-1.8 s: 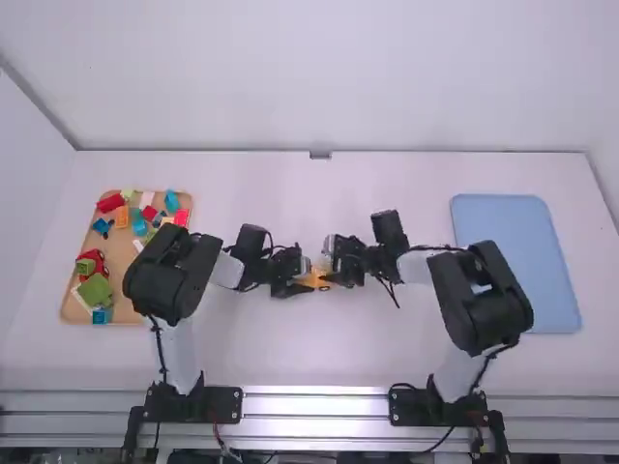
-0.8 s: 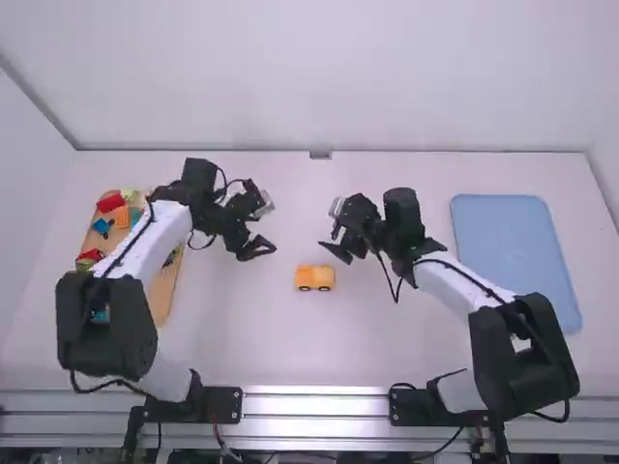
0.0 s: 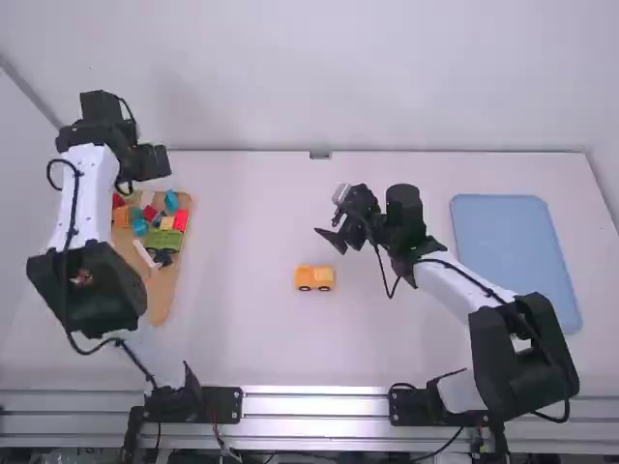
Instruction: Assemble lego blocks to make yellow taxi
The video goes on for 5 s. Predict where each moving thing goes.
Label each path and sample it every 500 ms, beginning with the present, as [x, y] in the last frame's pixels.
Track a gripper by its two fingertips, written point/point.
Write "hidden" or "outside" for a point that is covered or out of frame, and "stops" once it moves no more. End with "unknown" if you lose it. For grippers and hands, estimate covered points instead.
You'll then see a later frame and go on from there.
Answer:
small yellow square block: [167, 223] [167, 223] [167, 223] [167, 223] hidden hidden hidden hidden hidden hidden [271, 276]
robot's left gripper: [122, 177]/[165, 168] [144, 203]/[163, 201] [155, 219]/[169, 219] [161, 224]/[173, 223] [163, 228]/[175, 227] [161, 224]/[169, 223] [181, 205]/[192, 203] [245, 253]/[253, 247] [267, 281]/[270, 271] [275, 280]/[276, 270] [274, 290]/[277, 261]
robot's right gripper: [316, 228]/[337, 193] [316, 225]/[337, 191] [316, 225]/[337, 191] [316, 225]/[337, 191] [316, 225]/[337, 191] [316, 225]/[337, 192] [316, 228]/[338, 195] [327, 224]/[350, 192] [332, 222]/[356, 192] stops

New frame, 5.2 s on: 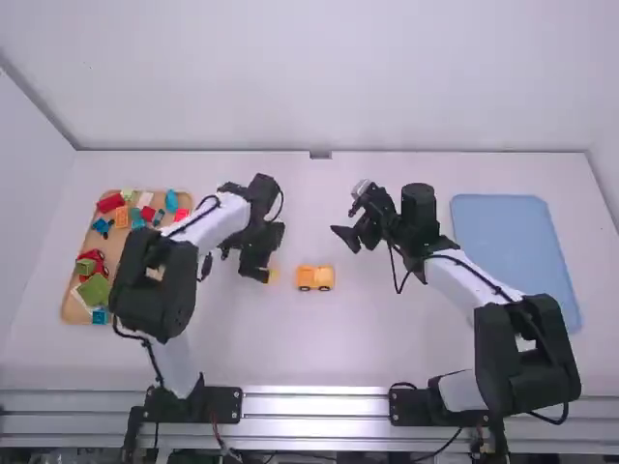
small yellow square block: [271, 276] [271, 276] [271, 276] [272, 276] [272, 275] [272, 273] [277, 264] [293, 267] [303, 272] stops
robot's left gripper: [265, 282]/[277, 249] [238, 218]/[275, 229] [266, 226]/[263, 261] [263, 245]/[267, 281] [267, 259]/[272, 290] [270, 272]/[271, 284] [270, 259]/[272, 268] [295, 266]/[295, 275] [304, 272]/[303, 282] [306, 269]/[305, 279] [306, 267]/[306, 277]
robot's right gripper: [332, 226]/[356, 196] [332, 226]/[356, 196] [332, 226]/[355, 196] [324, 229]/[346, 197] [322, 230]/[344, 198] [321, 231]/[342, 199] [323, 247]/[342, 215] [323, 283]/[329, 245] [318, 294]/[322, 260] [318, 287]/[319, 269] [318, 287]/[320, 267]

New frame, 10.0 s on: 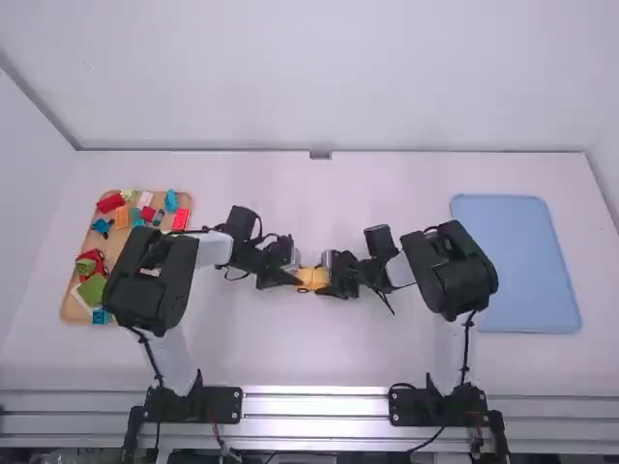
robot's left gripper: [303, 271]/[303, 281] [306, 270]/[305, 280] [299, 271]/[299, 281] [303, 268]/[303, 278] [305, 269]/[305, 279] [306, 270]/[306, 280] [307, 264]/[307, 288] [309, 264]/[309, 264] [311, 275]/[311, 275] [310, 279]/[310, 279] [300, 251]/[303, 270]

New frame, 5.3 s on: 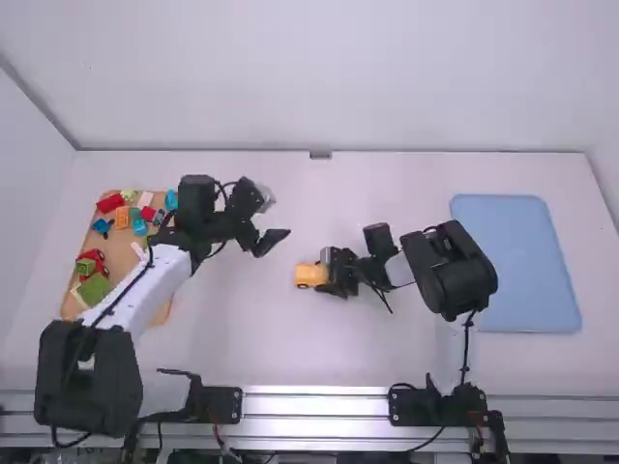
long yellow-orange block: [122, 217] [122, 217] hidden [122, 217] [122, 217] [122, 217] [122, 217] hidden hidden [125, 196] [167, 174]
robot's left gripper: [268, 200]/[289, 232] [184, 205]/[226, 208] [83, 193]/[134, 178] [58, 180]/[100, 172] [90, 206]/[114, 201] [103, 211]/[121, 207] [110, 218]/[126, 214] [114, 222]/[129, 218] [119, 222]/[126, 220] [117, 211]/[126, 208] [147, 172]/[158, 174]
robot's right gripper: [315, 287]/[317, 264] [330, 281]/[339, 245] [330, 269]/[342, 232] [321, 271]/[330, 233] [318, 269]/[329, 232] [317, 269]/[329, 232] [317, 269]/[329, 232] [317, 269]/[329, 232] [317, 269]/[329, 232] [310, 252]/[327, 217] [315, 228]/[336, 195]

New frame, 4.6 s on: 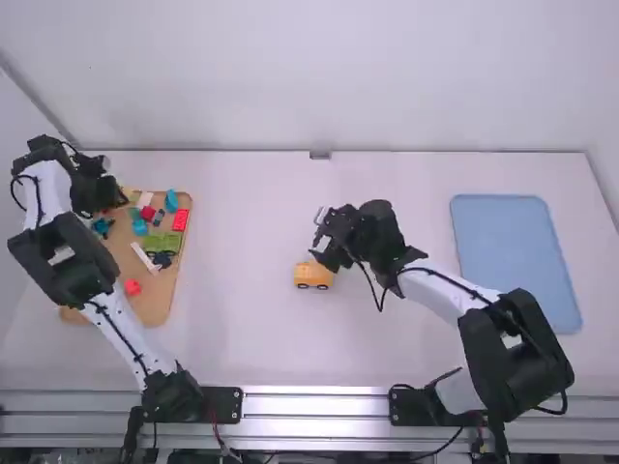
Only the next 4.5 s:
long yellow-orange block: [125, 196] [178, 168] [239, 186] [288, 201] [288, 201] [289, 201] [301, 193] [339, 217] [372, 261] [366, 276]
robot's left gripper: [117, 203]/[126, 200] [180, 173]/[189, 177] [279, 188]/[283, 198] [290, 203]/[292, 213] [291, 204]/[292, 214] [291, 204]/[292, 215] [286, 186]/[294, 223] [256, 174]/[282, 202] [253, 168]/[280, 196] [252, 168]/[279, 196]
robot's right gripper: [311, 249]/[330, 214] [312, 223]/[333, 188] [301, 216]/[308, 180] [293, 211]/[293, 183] [287, 211]/[286, 195] [289, 207]/[289, 196] [294, 195]/[296, 185] [335, 215]/[344, 209] [361, 260]/[366, 251] [354, 282]/[356, 266]

